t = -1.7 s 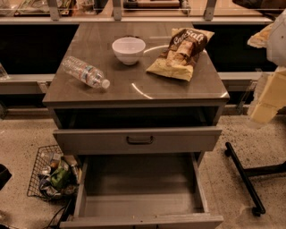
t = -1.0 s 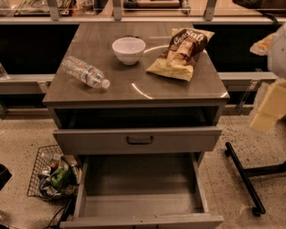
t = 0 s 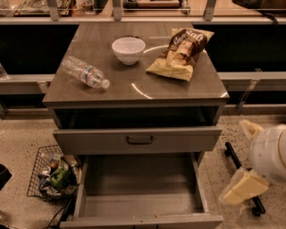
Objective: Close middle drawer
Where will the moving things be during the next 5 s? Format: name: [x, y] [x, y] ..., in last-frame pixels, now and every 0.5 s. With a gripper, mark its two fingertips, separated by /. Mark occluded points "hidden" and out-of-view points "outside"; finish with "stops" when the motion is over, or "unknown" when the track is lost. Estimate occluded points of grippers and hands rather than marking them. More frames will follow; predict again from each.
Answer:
robot gripper: [240, 122]/[222, 200] [232, 136]/[214, 209] [227, 146]/[210, 218] [210, 179]/[200, 226] [189, 204]/[190, 227] [172, 222]/[181, 227] outside outside outside outside outside

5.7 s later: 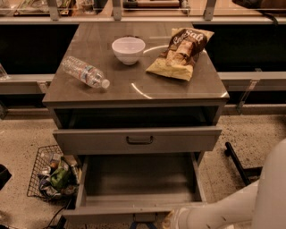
gray drawer with black handle: [141, 186] [141, 178] [141, 170] [140, 166] [140, 162] [140, 160] stops
robot gripper: [163, 223]/[172, 227] [160, 212]/[169, 218] [158, 201]/[166, 208] [155, 195]/[164, 201] [153, 188]/[162, 194] [151, 184]/[160, 189] stops

